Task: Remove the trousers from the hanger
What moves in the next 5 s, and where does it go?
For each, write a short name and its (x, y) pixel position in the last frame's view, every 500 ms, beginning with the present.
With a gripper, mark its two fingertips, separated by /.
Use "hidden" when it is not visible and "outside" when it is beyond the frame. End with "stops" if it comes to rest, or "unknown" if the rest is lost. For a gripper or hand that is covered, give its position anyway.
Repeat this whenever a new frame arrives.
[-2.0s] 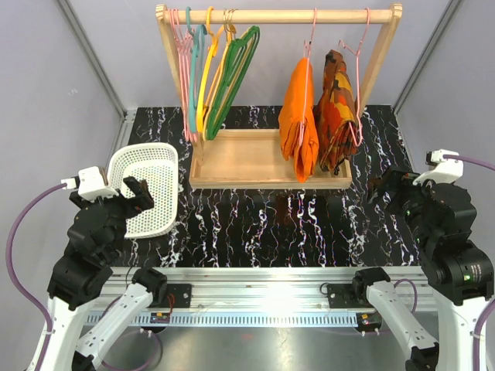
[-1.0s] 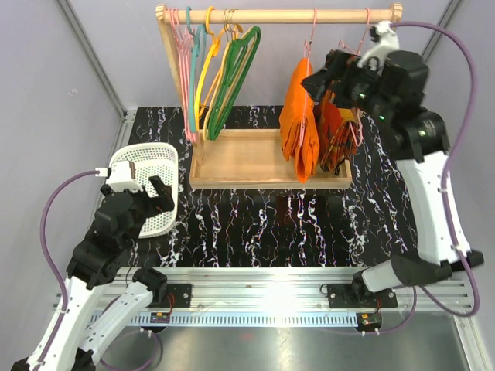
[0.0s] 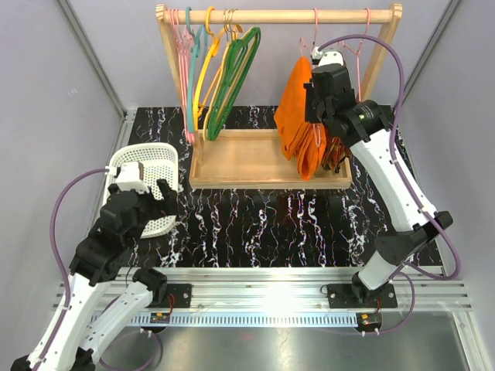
orange trousers: (299, 121) (305, 124) (304, 106) (308, 159) (303, 167) (302, 155) (298, 154) (288, 152) (277, 158) (276, 161) (271, 181)
pink wire hanger: (311, 82) (314, 82) (319, 70) (322, 121) (314, 131) (314, 122) (313, 121) (306, 121) (294, 124) (290, 125) (289, 151)
robot's left gripper: (146, 194)/(176, 191) (179, 195)/(205, 197) (212, 198)/(239, 208) (249, 181)/(279, 196) (283, 171)/(311, 190) (295, 163)/(311, 175) (300, 160)/(308, 166) (291, 158)/(294, 161) (270, 159)/(274, 161) (267, 162)/(271, 164) (260, 167)/(263, 170)
robot's right gripper: (310, 109)/(312, 109) (315, 107)/(317, 107) (318, 94)/(320, 94) (320, 150)/(321, 150) (311, 159)/(313, 159) (311, 152)/(312, 152) (308, 152)/(309, 152) (308, 152)/(309, 151) (302, 151)/(304, 151) (298, 153)/(300, 152) (295, 179)/(297, 179)

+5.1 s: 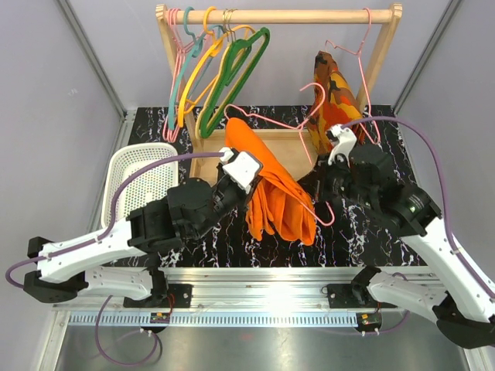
orange trousers: (271, 185) (261, 175) (225, 184) (203, 208) (152, 189) (117, 167) (95, 168) (109, 185) (129, 188) (139, 193) (145, 195)
pink wire hanger: (288, 155) (304, 184) (316, 192) (319, 178) (315, 168) (310, 149) (309, 145) (308, 145) (311, 144) (316, 142) (319, 140)
robot's left gripper: (259, 167)/(263, 170) (247, 152)/(250, 155) (205, 150)/(209, 153) (187, 178)/(191, 180) (127, 163)/(131, 162) (100, 142)/(104, 141) (69, 141)/(74, 140) (101, 152)/(104, 151) (129, 152)/(132, 152) (139, 159)/(153, 161) (128, 158)/(154, 151)
robot's right gripper: (298, 183)/(299, 182) (307, 210)/(308, 210) (317, 215)/(318, 215) (317, 202)/(319, 202) (314, 192)/(315, 192) (309, 175)/(311, 175) (309, 172)/(311, 172) (307, 172)/(308, 171) (312, 172)/(313, 171) (316, 172)/(317, 172) (317, 166)/(319, 166)

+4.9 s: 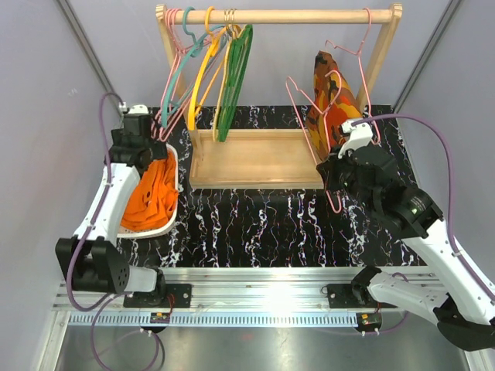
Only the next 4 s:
pink wire hanger: (319, 140) (316, 138) (315, 124) (321, 97) (322, 75) (316, 76) (317, 81) stops
robot's left gripper: (130, 156)/(157, 152) (145, 185)/(165, 175) (150, 196)/(166, 180) (118, 174)/(138, 152) (88, 186)/(117, 166) (97, 190)/(130, 177) (96, 204)/(132, 197) (91, 212)/(128, 206) (94, 211)/(130, 206)
robot's right gripper: (318, 167)/(319, 166) (316, 165)/(318, 165) (314, 151)/(316, 151) (318, 131)/(320, 131) (316, 103)/(317, 103) (302, 122)/(333, 120) (367, 169)/(404, 169) (366, 198)/(403, 201) (365, 192)/(403, 195)

